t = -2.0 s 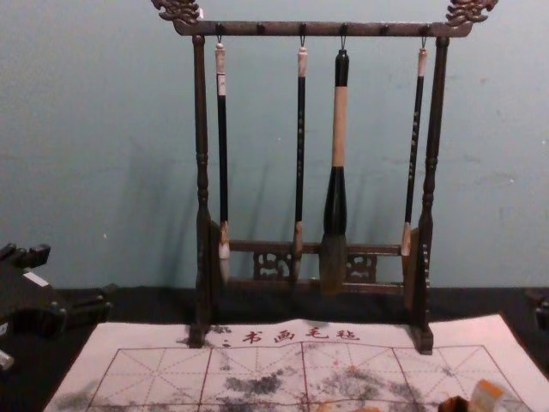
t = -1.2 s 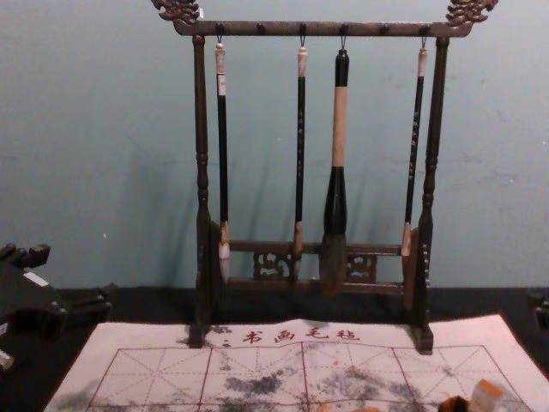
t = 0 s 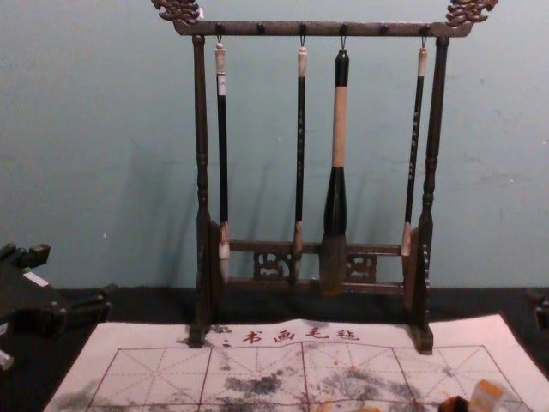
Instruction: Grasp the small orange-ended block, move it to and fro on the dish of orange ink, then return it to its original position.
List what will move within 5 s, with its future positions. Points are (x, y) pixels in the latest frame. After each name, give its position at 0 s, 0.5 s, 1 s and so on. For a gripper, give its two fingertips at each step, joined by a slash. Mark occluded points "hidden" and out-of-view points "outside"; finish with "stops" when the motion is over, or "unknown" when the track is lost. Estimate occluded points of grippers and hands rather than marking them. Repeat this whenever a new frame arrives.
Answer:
robot's right gripper: (534, 296)/outside (534, 296)/outside (536, 291)/outside (525, 273)/outside (480, 348)/(528, 300) (465, 409)/(509, 356) outside/(509, 371) outside/(507, 373) outside/(508, 373) (471, 406)/(498, 380) (487, 397)/(493, 390)

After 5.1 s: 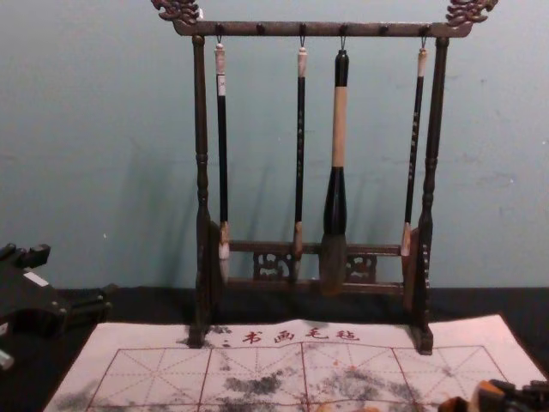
small orange-ended block: (481, 407) (481, 407) (481, 399) (481, 391) (455, 393) (413, 402) (371, 410) (366, 408) (367, 405) (379, 401) (399, 402)
robot's right gripper: (489, 396)/(493, 391) (489, 396)/(493, 392) (489, 395)/(493, 391) (489, 383)/(494, 379) (489, 330)/(494, 326) (421, 364)/(425, 357) (380, 410)/(384, 402) (368, 407)/(372, 400) (372, 395)/(376, 389) (387, 390)/(391, 384) (410, 388)/(414, 381)

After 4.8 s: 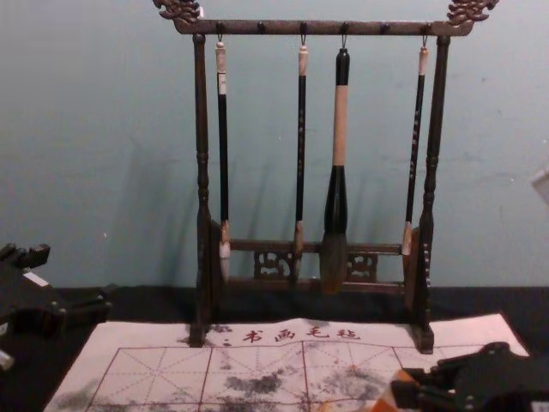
small orange-ended block: (389, 400) (409, 406) (405, 410) (391, 409) (401, 401) (416, 407) (398, 410) (381, 408) (382, 400) (400, 397) (410, 403)
robot's right gripper: (400, 387)/(404, 381) (421, 398)/(425, 391) outside (397, 406)/(401, 399) (410, 391)/(414, 384) (424, 399)/(428, 392) outside/(410, 408) (385, 409)/(389, 401) (391, 393)/(395, 386) (411, 385)/(414, 378) (422, 394)/(425, 386)

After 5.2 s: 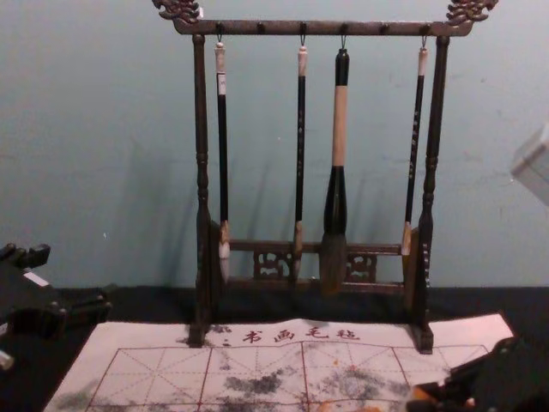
small orange-ended block: (410, 409) (395, 410) (386, 410) (402, 407) (416, 409) (417, 398) (448, 382) (499, 379) (495, 391) (488, 399) (483, 402)
robot's right gripper: (417, 406)/(420, 398) outside/(401, 409) (396, 410)/(399, 403) (417, 403)/(420, 395) (429, 409)/(432, 400) (423, 400)/(426, 392) (476, 356)/(479, 349) (523, 362)/(526, 354) (515, 373)/(518, 366) (503, 386)/(506, 378) (491, 395)/(494, 388)

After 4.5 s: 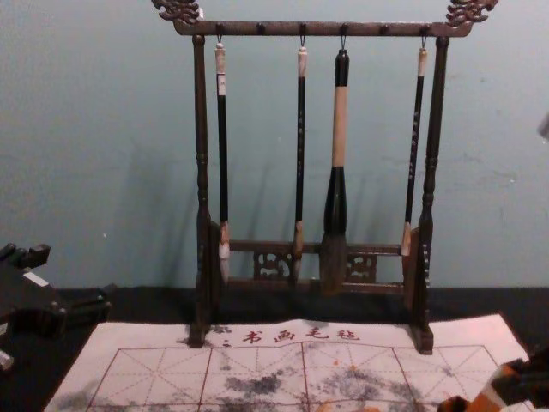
small orange-ended block: (488, 399) (483, 402) (480, 404) (479, 403) (473, 397) stops
robot's right gripper: (503, 386)/(506, 378) (491, 395)/(494, 388) (492, 394)/(495, 388) (488, 400)/(495, 384) outside/(498, 370) outside/(503, 351) (500, 303)/outside outside outside stops

